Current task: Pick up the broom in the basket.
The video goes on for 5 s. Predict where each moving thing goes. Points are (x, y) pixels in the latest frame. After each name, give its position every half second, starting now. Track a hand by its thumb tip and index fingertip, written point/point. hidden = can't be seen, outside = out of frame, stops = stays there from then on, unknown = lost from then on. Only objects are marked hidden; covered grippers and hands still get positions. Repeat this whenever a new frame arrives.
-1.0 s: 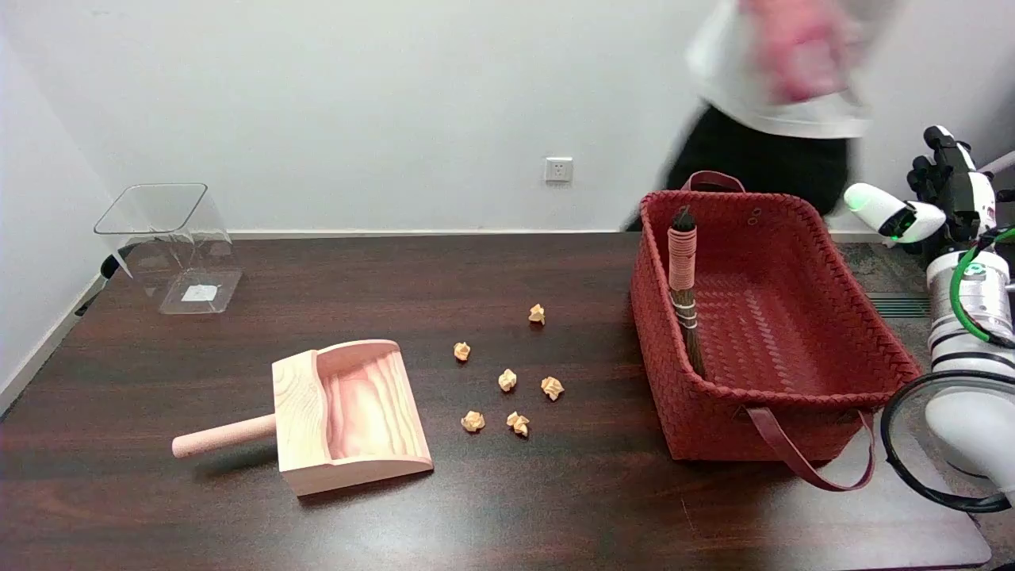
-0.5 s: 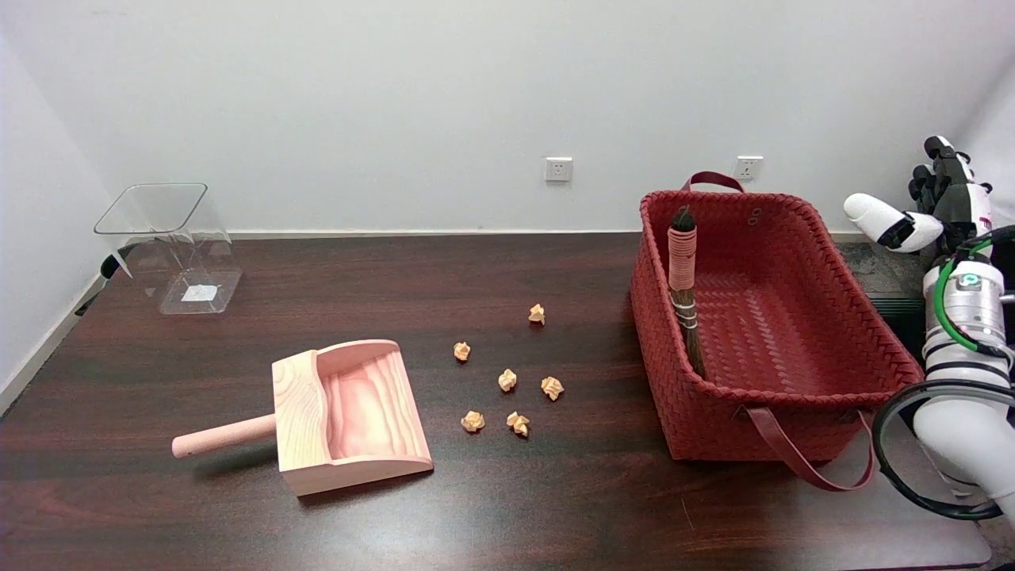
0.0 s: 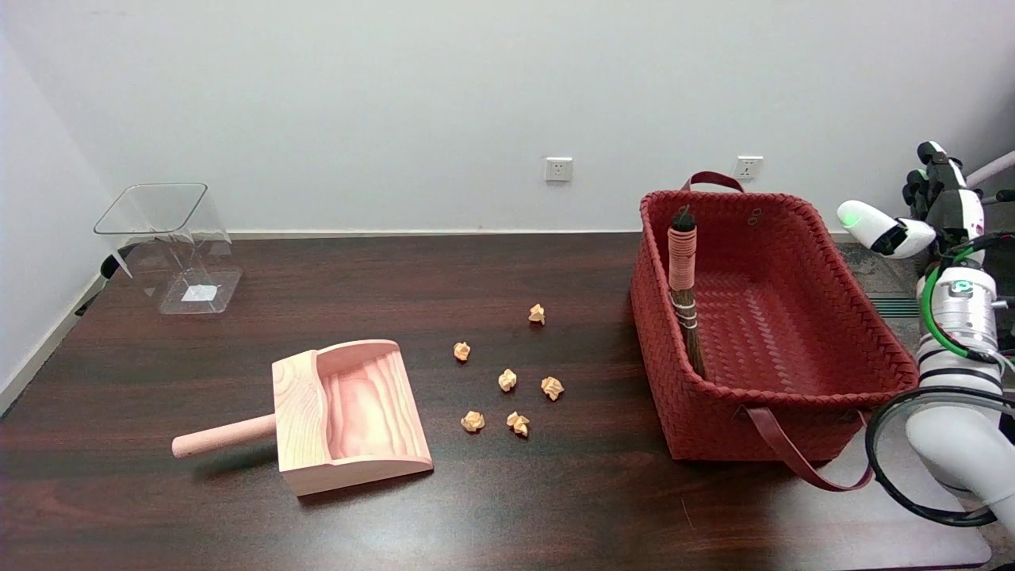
white and black robot hand: (841, 211)/(925, 147) (822, 228)/(906, 142) (803, 245)/(888, 137) (773, 260)/(850, 139) (728, 271)/(783, 152) (683, 282)/(716, 165) (665, 289)/(684, 182) (654, 296)/(664, 196) (648, 300)/(654, 199) (641, 288)/(651, 218) (633, 271)/(649, 240)

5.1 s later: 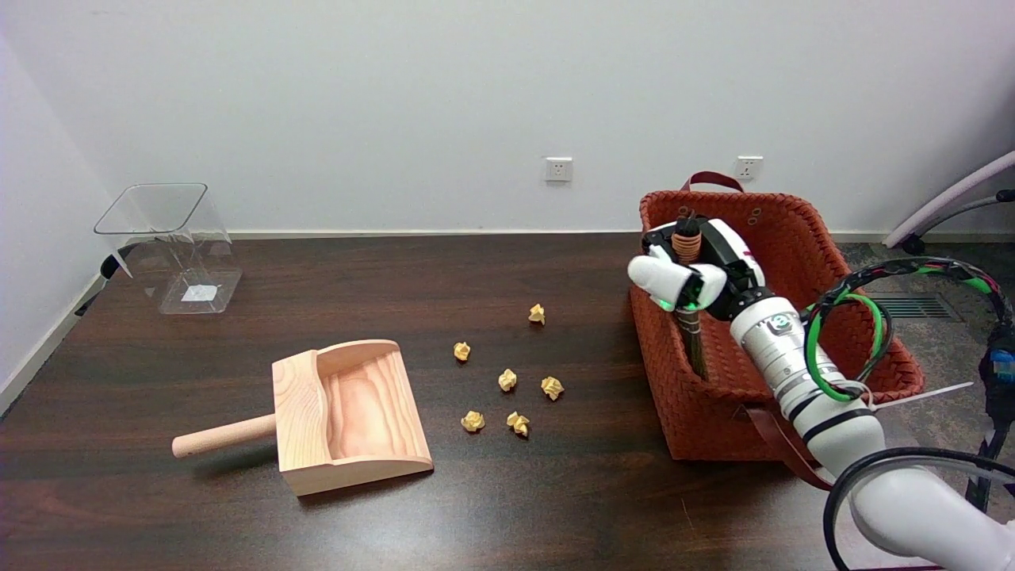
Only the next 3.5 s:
small broom with pink wrapped handle: (688, 301) (688, 303) (699, 290) (715, 244) (728, 182) (706, 140) (651, 121) (606, 124)
white and black robot hand: (631, 268)/(649, 244) (622, 265)/(658, 259) (633, 241)/(669, 238) (647, 182)/(685, 178) (660, 119)/(701, 113) (633, 74)/(676, 67) (569, 62)/(615, 52) (517, 73)/(563, 62)

